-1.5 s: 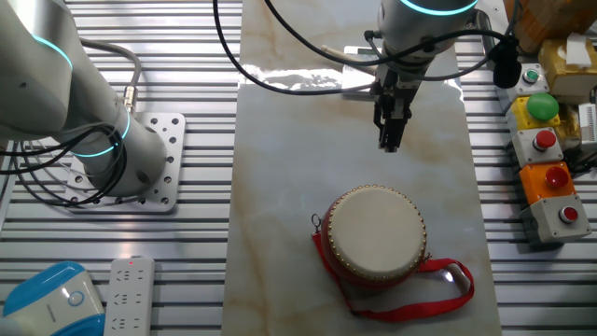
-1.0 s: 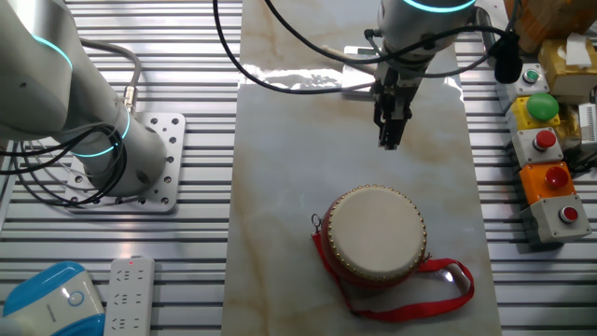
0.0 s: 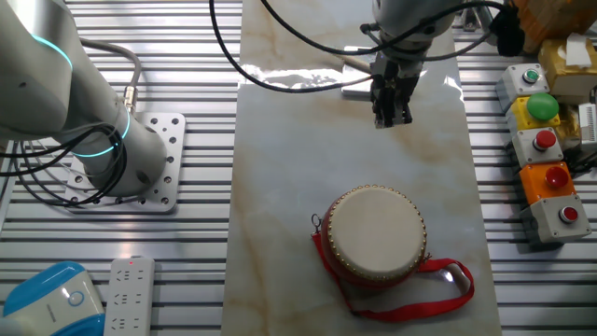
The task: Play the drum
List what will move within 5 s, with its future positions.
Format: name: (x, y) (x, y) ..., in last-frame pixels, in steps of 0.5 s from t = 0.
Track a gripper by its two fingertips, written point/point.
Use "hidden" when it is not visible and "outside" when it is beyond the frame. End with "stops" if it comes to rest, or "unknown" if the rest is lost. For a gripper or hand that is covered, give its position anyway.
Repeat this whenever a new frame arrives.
gripper: (381, 123)/(382, 125) (384, 122)/(384, 122) (415, 99)/(415, 99) (426, 89)/(426, 89) (425, 89)/(425, 89) (425, 89)/(425, 89) (424, 89)/(424, 89) (425, 89)/(425, 89) (425, 88)/(425, 88) (425, 88)/(425, 88) (419, 82)/(419, 82)

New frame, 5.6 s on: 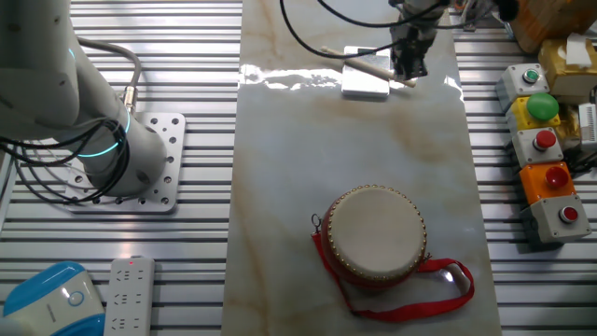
gripper: (399, 79)/(399, 79) (388, 77)/(388, 77) (386, 59)/(386, 59) (379, 61)/(379, 61) (375, 63)/(375, 63) (374, 60)/(373, 67) (376, 55)/(372, 76) (374, 57)/(370, 79) (375, 61)/(372, 77) stops

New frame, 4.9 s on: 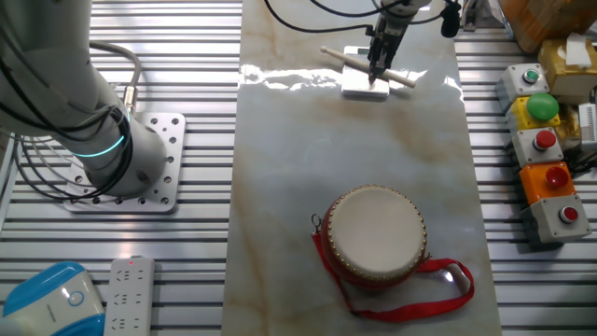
wooden drumstick: (368, 67) (368, 68) (372, 65) (375, 61) (382, 64) (390, 72) (397, 82) (400, 100) (404, 118) (404, 129) (402, 138)
gripper: (375, 65)/(373, 76) (375, 68)/(374, 73) (378, 65)/(377, 70) (382, 59)/(383, 63) (384, 59)/(387, 64) (391, 64)/(396, 67) (403, 70)/(409, 73) (403, 85)/(409, 87) (402, 101)/(409, 103) (404, 114)/(411, 115) (398, 129)/(405, 130)

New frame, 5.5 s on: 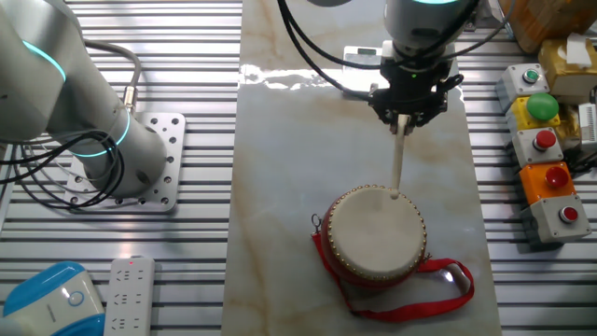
wooden drumstick: (399, 147) (398, 147) (397, 147) (396, 147) (395, 144) (397, 145) (400, 147) (402, 148) (404, 155) (403, 161) (400, 162)
gripper: (399, 129)/(406, 130) (398, 129)/(405, 130) (399, 129)/(406, 130) (399, 128)/(406, 130) (398, 128)/(405, 130) (398, 128)/(405, 130) (398, 128)/(405, 129) (397, 128)/(404, 128) (399, 133)/(406, 133) (398, 142)/(405, 142) (398, 146)/(405, 146)

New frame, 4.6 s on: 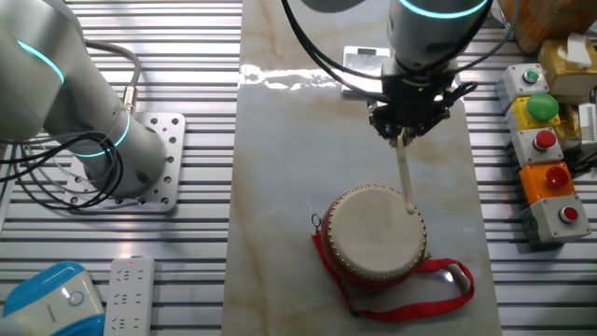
wooden drumstick: (403, 162) (399, 162) (395, 162) (392, 164) (390, 170) (388, 176) (384, 183) (381, 191) (385, 193) (388, 179) (393, 161)
gripper: (397, 141)/(404, 141) (394, 155)/(401, 155) (396, 155)/(403, 154) (393, 136)/(400, 136) (390, 138)/(397, 138) (388, 148)/(395, 148) (379, 167)/(386, 167) (378, 168)/(385, 168) (387, 170)/(394, 170) (387, 155)/(394, 155) (392, 145)/(399, 146)

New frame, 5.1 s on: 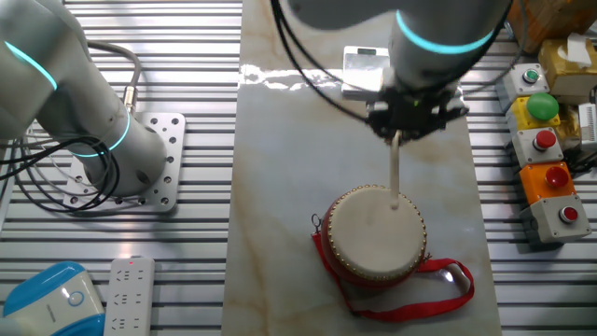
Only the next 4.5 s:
wooden drumstick: (395, 157) (393, 135) (387, 127) (382, 121) (381, 117) (380, 120) (374, 130) (368, 137) (366, 142) (366, 144)
gripper: (392, 141)/(399, 141) (393, 121)/(399, 122) (390, 113)/(396, 116) (389, 110)/(394, 114) (389, 109)/(392, 114) (391, 115)/(393, 121) (379, 127)/(381, 132) (375, 134)/(377, 139) (375, 136)/(377, 141) (373, 130)/(378, 146)

